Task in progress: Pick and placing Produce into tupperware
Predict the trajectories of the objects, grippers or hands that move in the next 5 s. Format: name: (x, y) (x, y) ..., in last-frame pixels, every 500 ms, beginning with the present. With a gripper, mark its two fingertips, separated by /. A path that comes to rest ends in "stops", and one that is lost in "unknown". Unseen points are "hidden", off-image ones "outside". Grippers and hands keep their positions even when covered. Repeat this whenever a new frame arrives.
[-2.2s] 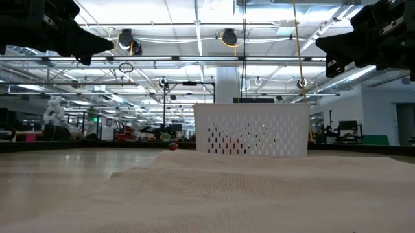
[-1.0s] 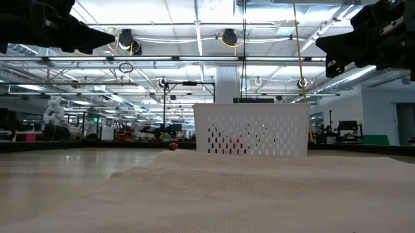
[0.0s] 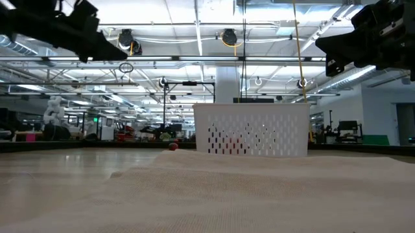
robot's left gripper: (127, 56)/(128, 56) (152, 67)/(152, 67) (168, 79)/(168, 79) (176, 85)/(176, 85) (174, 101)/(173, 101) (176, 103)/(174, 103) (179, 102)/(177, 102) (181, 101)/(179, 100) (182, 100)/(176, 99) (176, 119)/(163, 120) (183, 135)/(172, 137)

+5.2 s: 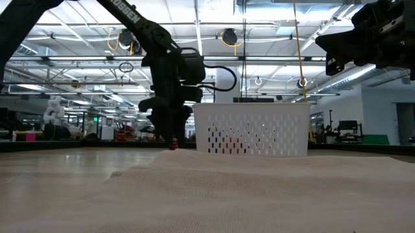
red cherry: (173, 147) (173, 147) (173, 147) (173, 147) (174, 147) (174, 143) (173, 123) (171, 98) (163, 78) (154, 66) (148, 54)
robot's left gripper: (183, 144)/(172, 146) (184, 148)/(174, 149) (182, 152)/(172, 153) (180, 152)/(171, 154) (177, 153)/(171, 154) (175, 148)/(171, 149) (177, 122)/(174, 123) (173, 105)/(170, 105) (165, 81)/(163, 81) (154, 70)/(151, 68) (159, 63)/(156, 60)

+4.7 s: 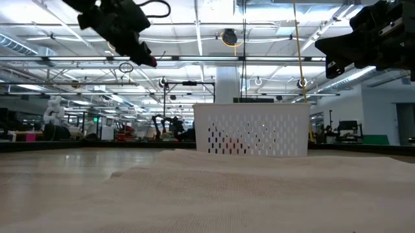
red cherry: (151, 61) (146, 49) (140, 50) (137, 51) (139, 53) (151, 55) (183, 61) (218, 73) (246, 84) (243, 89) (241, 87)
robot's left gripper: (155, 64)/(152, 62) (151, 52)/(147, 49) (141, 47)/(137, 43) (143, 52)/(139, 49) (146, 55)/(143, 52) (154, 56)/(153, 52) (192, 54)/(192, 49) (228, 57)/(228, 52) (251, 89)/(251, 86) (246, 94)/(246, 91) (244, 87)/(245, 84)

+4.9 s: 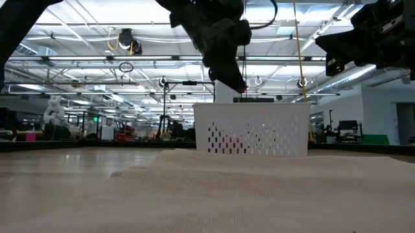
robot's left gripper: (243, 92)/(243, 90) (252, 97)/(253, 95) (252, 124)/(253, 123) (250, 131)/(250, 132) (249, 139)/(250, 139) (250, 139)/(251, 139) (251, 138)/(252, 139) (254, 137)/(255, 138) (257, 137)/(258, 138) (254, 139)/(254, 139) (251, 140)/(252, 140)

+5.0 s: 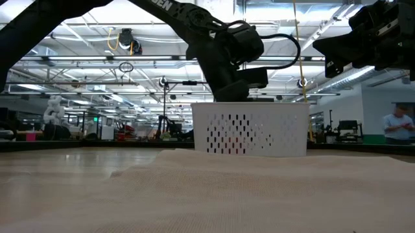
robot's left gripper: (251, 140)/(252, 140) (251, 140)/(251, 141) (250, 140)/(251, 141) (257, 124)/(258, 124) (255, 125)/(255, 125) (244, 54)/(244, 54) (191, 15)/(191, 15) (149, 11)/(149, 11) (108, 24)/(108, 24) (104, 28)/(104, 28) (105, 29)/(105, 29)
robot's right gripper: (313, 49)/(313, 49) (313, 49)/(313, 49) (313, 49)/(313, 49) (313, 49)/(313, 49) (313, 49)/(313, 49) (313, 49)/(313, 49) (313, 47)/(313, 47) (321, 30)/(321, 30) (328, 24)/(328, 24) (327, 31)/(327, 31) (327, 30)/(327, 30)

